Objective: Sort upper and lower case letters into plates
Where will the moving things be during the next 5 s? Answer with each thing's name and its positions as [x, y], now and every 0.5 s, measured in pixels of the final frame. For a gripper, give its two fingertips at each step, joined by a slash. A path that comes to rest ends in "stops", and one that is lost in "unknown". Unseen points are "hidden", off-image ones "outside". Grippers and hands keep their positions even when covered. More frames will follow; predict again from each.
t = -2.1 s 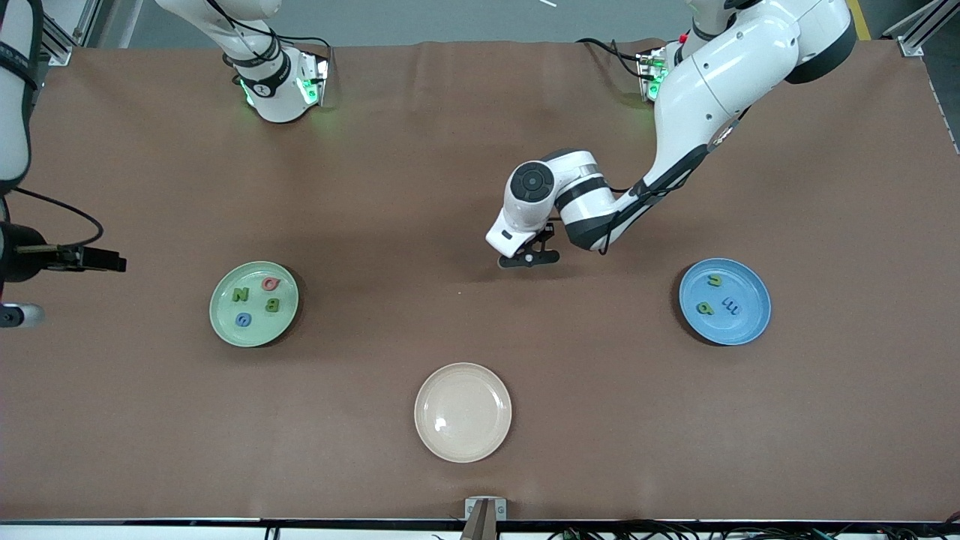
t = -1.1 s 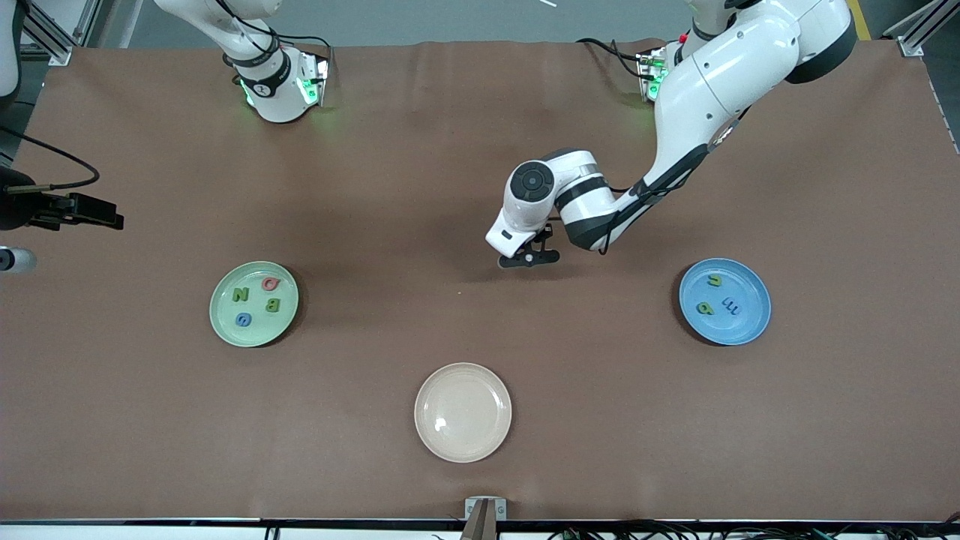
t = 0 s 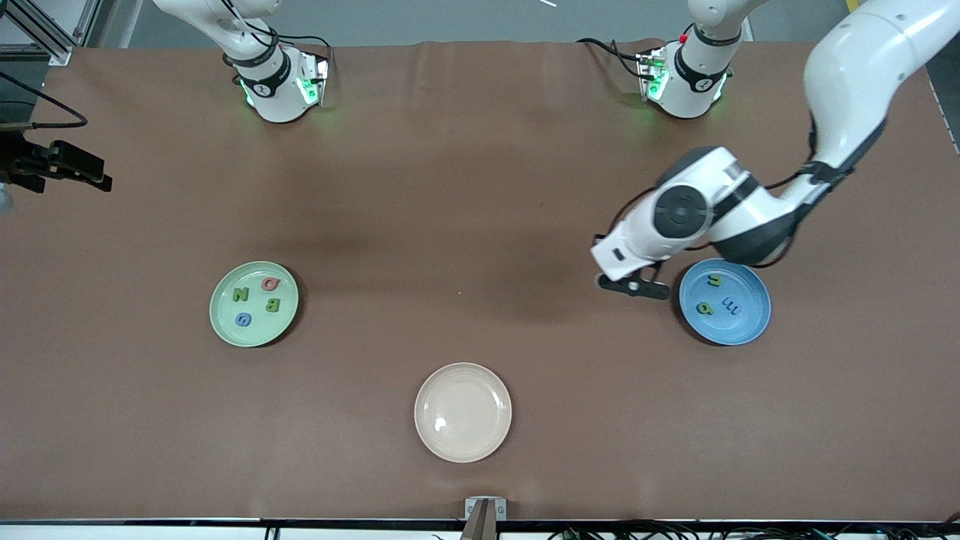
robot's left gripper: [614, 255]/[625, 258] [701, 280]/[713, 284] [733, 296]/[744, 301] [734, 297]/[744, 301] [730, 290]/[740, 295] [732, 286]/[743, 291] [717, 276]/[755, 292] [717, 264]/[764, 280] [719, 258]/[770, 271] [775, 256]/[830, 264] [813, 238]/[872, 240]

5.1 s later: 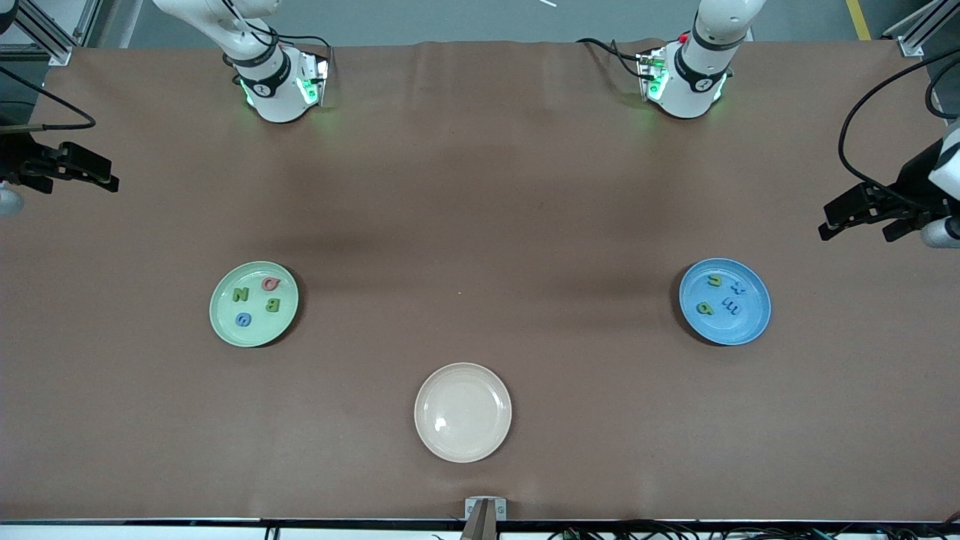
robot's left gripper: [822, 237]/[881, 238] [836, 231]/[897, 232] [840, 231]/[901, 231] [841, 233]/[902, 232] [838, 237]/[899, 236] [828, 237]/[890, 236] [828, 237]/[890, 236] [832, 235]/[895, 234] [840, 225]/[902, 222] [847, 215]/[912, 214] [842, 215]/[908, 214]

